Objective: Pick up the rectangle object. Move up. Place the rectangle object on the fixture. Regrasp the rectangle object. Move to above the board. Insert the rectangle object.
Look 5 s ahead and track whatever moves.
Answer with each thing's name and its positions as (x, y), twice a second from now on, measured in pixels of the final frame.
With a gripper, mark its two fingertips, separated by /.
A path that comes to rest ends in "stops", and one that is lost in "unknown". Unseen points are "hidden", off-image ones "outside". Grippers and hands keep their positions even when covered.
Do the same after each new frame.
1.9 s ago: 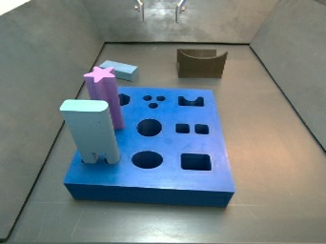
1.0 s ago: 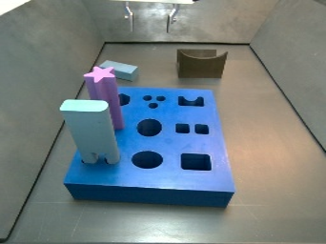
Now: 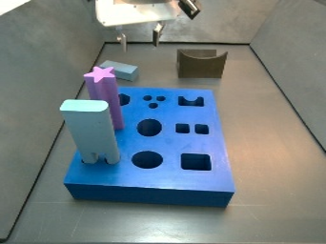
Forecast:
gripper: (155, 47)/(128, 51) (144, 59)/(117, 64) (137, 61)/(113, 69) (134, 59)/(113, 69) (132, 61)/(112, 71) (129, 69)/(111, 80) (129, 69)/(110, 80) (125, 71)/(116, 76) stops

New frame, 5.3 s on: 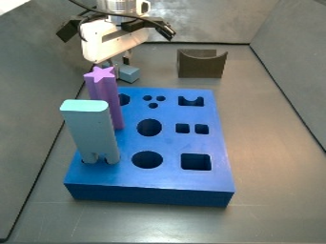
light blue rectangular block: (121, 71) (123, 71) (121, 59) (120, 47) (117, 30) (116, 12) (122, 2) (137, 0) (153, 0) (169, 0) (178, 0)
gripper: (127, 72)/(118, 77) (129, 71)/(121, 76) (128, 61)/(119, 66) (127, 49)/(118, 54) (125, 33)/(116, 37) (123, 14)/(112, 17) (130, 2)/(117, 5) outside outside (180, 1)/(162, 2) (187, 4)/(171, 4)

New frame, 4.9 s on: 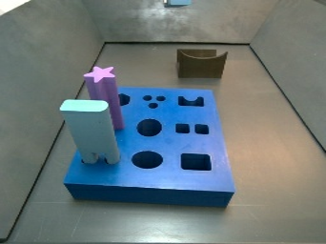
light blue rectangular block: (177, 0) (183, 1) (193, 1) (200, 3) (201, 17) (200, 43) (201, 47) (201, 51) (202, 55) stops
gripper: (186, 4)/(170, 4) (192, 3)/(177, 2) (202, 3)/(187, 2) (209, 3)/(194, 3) (209, 25)/(194, 25) (208, 47)/(195, 47) (209, 54)/(196, 54) (220, 44)/(190, 44) (224, 22)/(192, 23) (231, 5)/(195, 4) (236, 2)/outside

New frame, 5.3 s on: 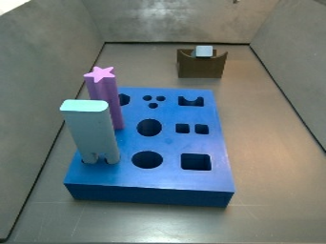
gripper: (235, 2)/outside (234, 3)/outside (232, 4)/outside (231, 3)/outside (230, 2)/outside outside outside outside outside (221, 13)/(188, 11) (217, 36)/(186, 36)

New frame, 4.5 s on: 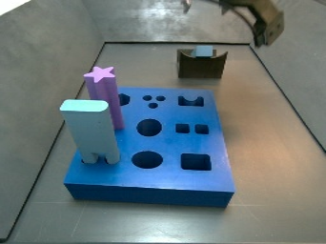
light blue rectangular block: (202, 55) (202, 55) (202, 55) (202, 54) (203, 53) (214, 33) (221, 8) (198, 9) (165, 22) (160, 26) (159, 29)
gripper: (221, 13)/(188, 11) (217, 36)/(186, 36) (215, 53)/(186, 54) (215, 54)/(186, 55) (212, 54)/(198, 54) (221, 36)/(205, 36) (231, 11)/(213, 11) (211, 11)/(189, 10) (177, 25)/(151, 23) (174, 28)/(148, 26) (174, 31)/(148, 28)

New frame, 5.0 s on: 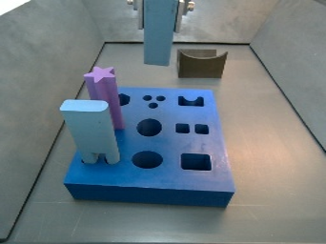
light blue rectangular block: (159, 29) (158, 30) (157, 30) (179, 31) (196, 51) (212, 85) (228, 122) (213, 126) (201, 133) (209, 134) (206, 133)
gripper: (174, 31)/(148, 28) (174, 32)/(147, 29) (173, 32)/(146, 29) (197, 29)/(169, 27) (210, 45)/(180, 42) (232, 90)/(201, 87) (247, 129)/(217, 126) (226, 127)/(198, 124) (215, 135)/(186, 133) (224, 137)/(195, 136) (226, 134)/(197, 133)

